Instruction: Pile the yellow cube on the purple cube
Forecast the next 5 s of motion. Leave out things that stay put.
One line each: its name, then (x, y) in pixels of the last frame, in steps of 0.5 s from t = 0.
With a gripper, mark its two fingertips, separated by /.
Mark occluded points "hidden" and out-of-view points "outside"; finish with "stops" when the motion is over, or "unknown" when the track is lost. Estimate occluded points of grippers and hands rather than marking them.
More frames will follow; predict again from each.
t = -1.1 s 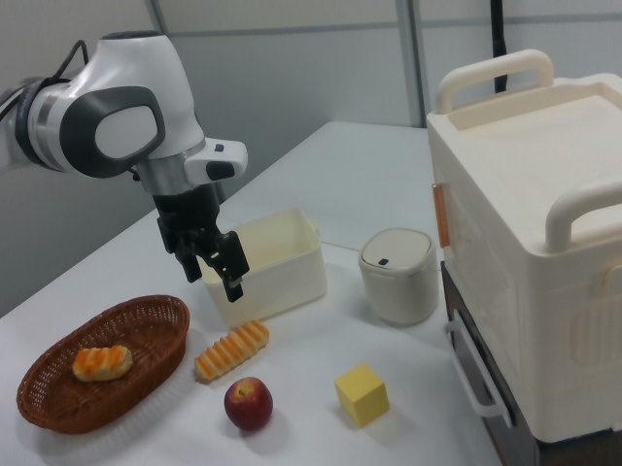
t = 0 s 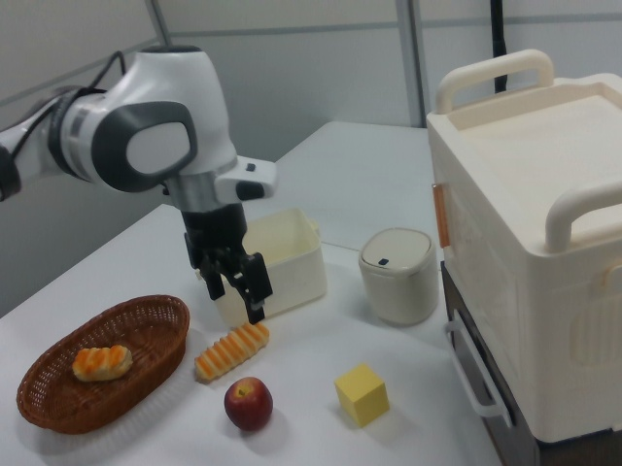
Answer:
gripper: (257, 320)/(221, 298) (262, 329)/(226, 308) (265, 332)/(230, 309) (290, 324)/(254, 302) (337, 357)/(302, 334) (380, 394)/(344, 369) (377, 406)/(354, 391) (398, 414)/(370, 398) outside outside outside

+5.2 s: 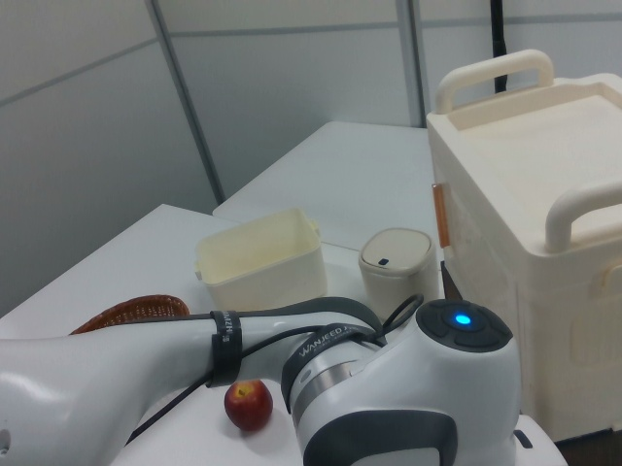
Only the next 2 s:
gripper: outside outside (396, 398)/(337, 374) (321, 320)/(276, 301) (291, 300)/(248, 285)

